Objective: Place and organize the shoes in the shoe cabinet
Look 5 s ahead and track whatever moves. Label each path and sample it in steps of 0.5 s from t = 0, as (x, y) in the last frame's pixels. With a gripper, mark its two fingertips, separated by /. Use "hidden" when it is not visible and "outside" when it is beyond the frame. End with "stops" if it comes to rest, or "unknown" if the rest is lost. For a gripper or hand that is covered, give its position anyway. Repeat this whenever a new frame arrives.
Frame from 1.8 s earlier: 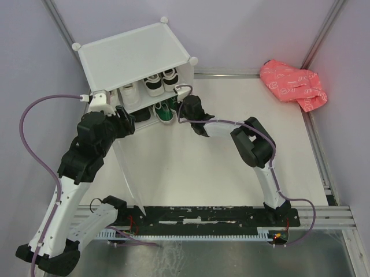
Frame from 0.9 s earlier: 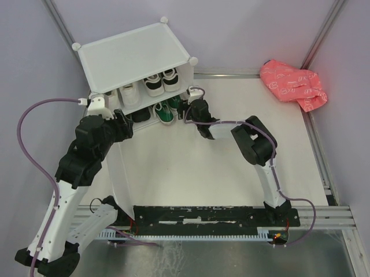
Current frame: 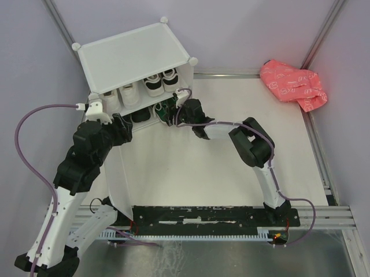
green sneaker: (161, 111) (158, 110) (155, 109) stops
robot's left gripper: (116, 127)/(130, 124) (115, 127)/(129, 125) (111, 127)/(126, 124) (110, 128)/(125, 125) (108, 129)/(123, 126) (107, 130)/(122, 127) (104, 133)/(120, 130) (101, 134)/(120, 130) (100, 135)/(119, 131) stops
robot's right gripper: (163, 117)/(173, 112) (166, 113)/(167, 113) (156, 110)/(157, 109) (154, 105)/(156, 105) (154, 108)/(155, 108) (153, 107)/(161, 108) (155, 113)/(169, 115) (161, 128)/(177, 125) (167, 130)/(182, 121) (155, 122)/(169, 113) (155, 119)/(168, 112)

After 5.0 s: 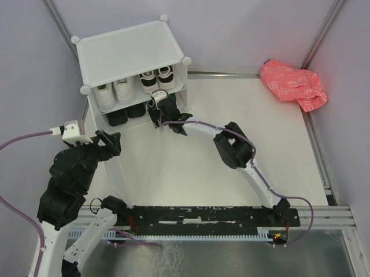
translucent cabinet door: (112, 154) (112, 154) (112, 154) (112, 154) (112, 154) (112, 154) (112, 154) (112, 154) (112, 154) (121, 148) (148, 119)
robot's left gripper: (99, 137)/(118, 133) (100, 136)/(119, 132) (100, 136)/(119, 132) (100, 136)/(119, 132) (100, 136)/(119, 132) (100, 136)/(119, 132) (100, 136)/(119, 132) (97, 137)/(118, 132) (77, 141)/(99, 134) (93, 153)/(111, 145) (136, 104)/(151, 101)
robot's right gripper: (155, 119)/(168, 112) (157, 116)/(164, 113) (162, 114)/(162, 114) (160, 117)/(160, 117) (154, 105)/(154, 105) (157, 101)/(157, 101) (153, 105)/(156, 104) (152, 115)/(164, 110) (177, 104)/(196, 99) (204, 108)/(223, 106) (217, 104)/(236, 105)

